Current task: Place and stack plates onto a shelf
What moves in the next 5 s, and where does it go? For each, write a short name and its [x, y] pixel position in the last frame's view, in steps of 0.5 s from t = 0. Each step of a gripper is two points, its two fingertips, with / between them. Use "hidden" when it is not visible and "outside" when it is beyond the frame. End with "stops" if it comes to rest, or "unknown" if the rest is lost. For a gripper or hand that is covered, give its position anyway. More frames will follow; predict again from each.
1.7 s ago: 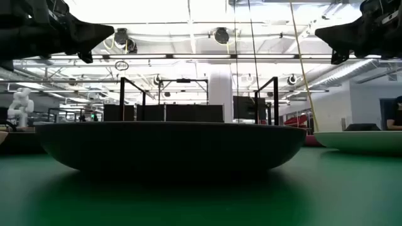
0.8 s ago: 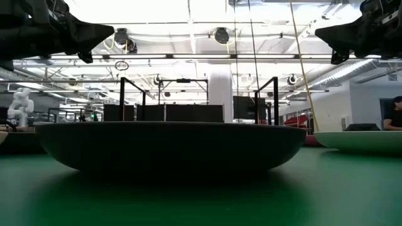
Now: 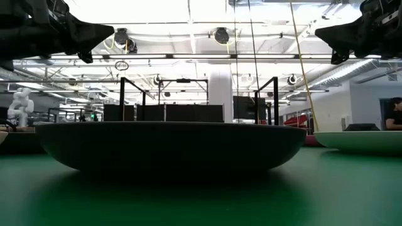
robot's right gripper: [316, 42]/[316, 42] [316, 42]/[316, 42] [316, 42]/[316, 42] [316, 42]/[316, 42] [316, 42]/[316, 42] [316, 42]/[316, 42] [316, 42]/[316, 42] [316, 40]/[316, 40] [318, 27]/[318, 27] [312, 33]/[312, 33] [290, 53]/[289, 54]

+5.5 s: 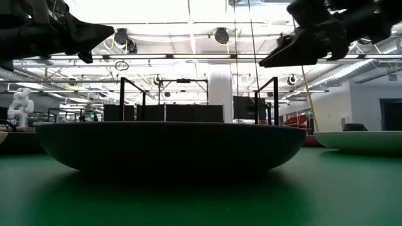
white plate: hidden hidden hidden hidden [217, 83] [223, 83] [223, 114] [225, 119] [225, 123] stops
robot's right gripper: [261, 66]/[256, 66] [259, 123]/[250, 119] [253, 153]/[242, 145] [246, 150]/[242, 147] [225, 66]/[225, 66] [221, 83]/[221, 83] [219, 117]/[219, 116] [222, 123]/[222, 120] [222, 50]/[223, 50] [261, 21]/[260, 26] [274, 40]/[274, 44]

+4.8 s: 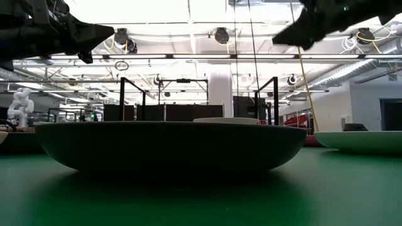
robot's left gripper: [114, 30]/[114, 30] [114, 30]/[114, 30] [114, 30]/[114, 30] [114, 30]/[114, 30] [114, 30]/[114, 30] [123, 36]/[123, 36] [118, 73]/[118, 73] [95, 116]/[95, 116] [90, 127]/[92, 128] [82, 140]/[84, 142] [83, 143]/[84, 144]
robot's right gripper: [273, 41]/[272, 44] [274, 32]/[273, 35] [272, 26]/[271, 30] [271, 21]/[270, 24] [271, 21]/[270, 25] [271, 23]/[270, 26] stops

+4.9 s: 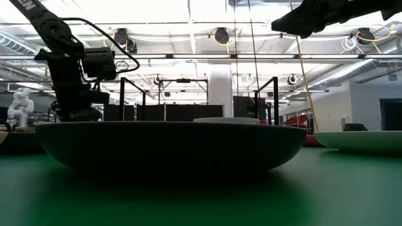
dark blue plate: hidden hidden [102, 72] [166, 65] [204, 80] [216, 98] [221, 108] [225, 118] stops
robot's left gripper: [82, 143]/[84, 145] [94, 126]/[94, 126] [122, 67]/[122, 67] [183, 45]/[183, 45] [214, 72]/[214, 72] [219, 96]/[219, 96] [220, 87]/[222, 89] [206, 23]/[207, 21] [189, 12]/[189, 7] [162, 10]/[162, 4] [162, 12]/[162, 6]
robot's right gripper: [272, 24]/[271, 28] [272, 24]/[271, 28] [272, 26]/[271, 29] [272, 21]/[271, 25] [279, 10]/[278, 13] [279, 12]/[278, 15] [279, 12]/[278, 15] [280, 17]/[279, 21] [282, 23]/[280, 27] [280, 37]/[280, 39] [311, 76]/[308, 80]

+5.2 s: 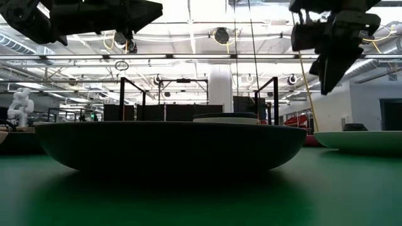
light green plate: [368, 142] [368, 142] [367, 142] [363, 142] [342, 130] [292, 84] [249, 95] [224, 105] [225, 114] stops
robot's left gripper: [162, 11]/[162, 6] [161, 8]/[161, 2] [161, 6]/outside [160, 1]/outside outside outside outside outside outside [166, 9]/[166, 1] [165, 46]/[166, 41]
robot's right gripper: [326, 92]/[322, 96] [334, 114]/[331, 117] [342, 138]/[340, 138] [349, 142]/[348, 142] [353, 136]/[353, 136] [268, 42]/[268, 42] [215, 70]/[215, 70] [219, 106]/[219, 105] [221, 70]/[223, 70] [241, 16]/[241, 20] outside/[267, 3]

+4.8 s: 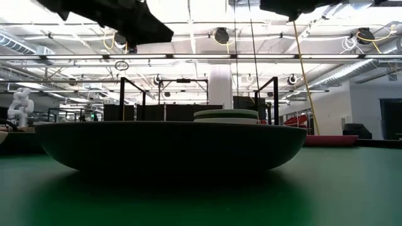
pale pink plate: [1, 138] [1, 138] [1, 138] [1, 138] [1, 138] [2, 138] [17, 112] [84, 14] [174, 50] [215, 77] [222, 99]
robot's left gripper: [172, 39]/[173, 34] [152, 52]/[152, 43] [92, 103]/[90, 96] [18, 113]/outside [31, 132]/[7, 125] [3, 154]/outside outside [139, 21]/[138, 21] [189, 56]/[189, 56] [201, 79]/[201, 79] [203, 90]/[204, 89]
robot's right gripper: [260, 2]/[259, 6] outside/[270, 1] outside/[270, 3] outside/[270, 2] outside/[270, 2] outside/[270, 3] outside/[270, 3] outside/[271, 4] outside outside outside

